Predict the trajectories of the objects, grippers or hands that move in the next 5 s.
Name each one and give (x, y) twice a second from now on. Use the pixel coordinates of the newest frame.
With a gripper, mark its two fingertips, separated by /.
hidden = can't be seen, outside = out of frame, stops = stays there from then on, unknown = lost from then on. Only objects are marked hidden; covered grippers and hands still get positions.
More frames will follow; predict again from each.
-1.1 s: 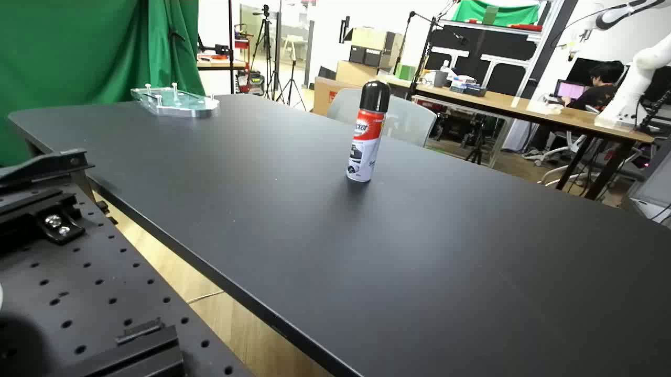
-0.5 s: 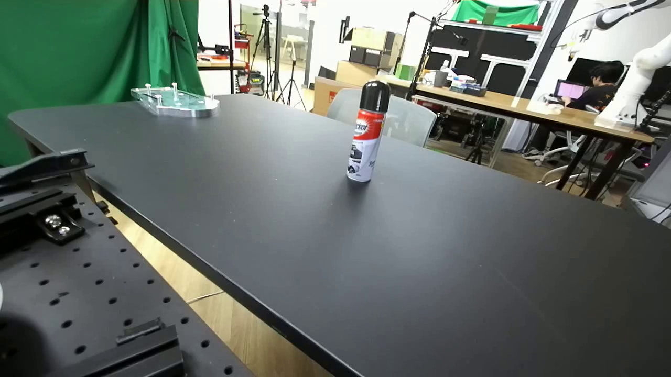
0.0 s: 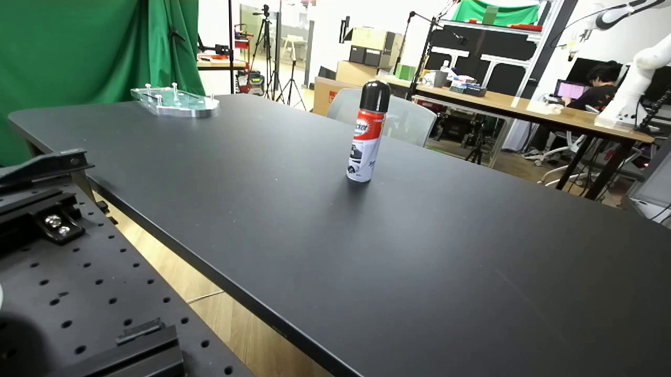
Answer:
black spray can cap: (375, 96) (375, 96) (375, 96) (375, 96) (375, 96) (375, 96) (375, 96) (375, 95) (375, 92) (372, 87) (365, 72)
black two-finger gripper: outside outside outside (375, 37)/(436, 39) (368, 45)/(425, 49) (348, 65)/(398, 73) (353, 76)/(401, 84) (357, 81)/(399, 87) (360, 82)/(394, 88) (360, 81)/(388, 86) (351, 67)/(382, 70)

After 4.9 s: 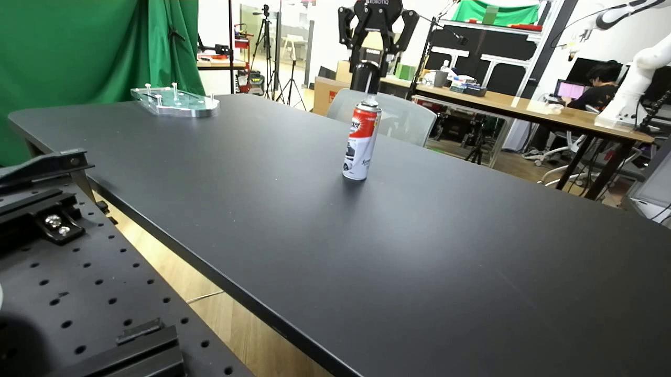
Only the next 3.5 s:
black spray can cap: (366, 78) (363, 59) (364, 82) (374, 108) (375, 134) (376, 160) (378, 177) (381, 186)
black two-finger gripper: (352, 72)/(383, 76) (348, 55)/(381, 57) (348, 76)/(384, 81) (358, 102)/(395, 108) (360, 127)/(394, 134) (362, 152)/(394, 161) (360, 165)/(395, 176) (355, 167)/(398, 182)

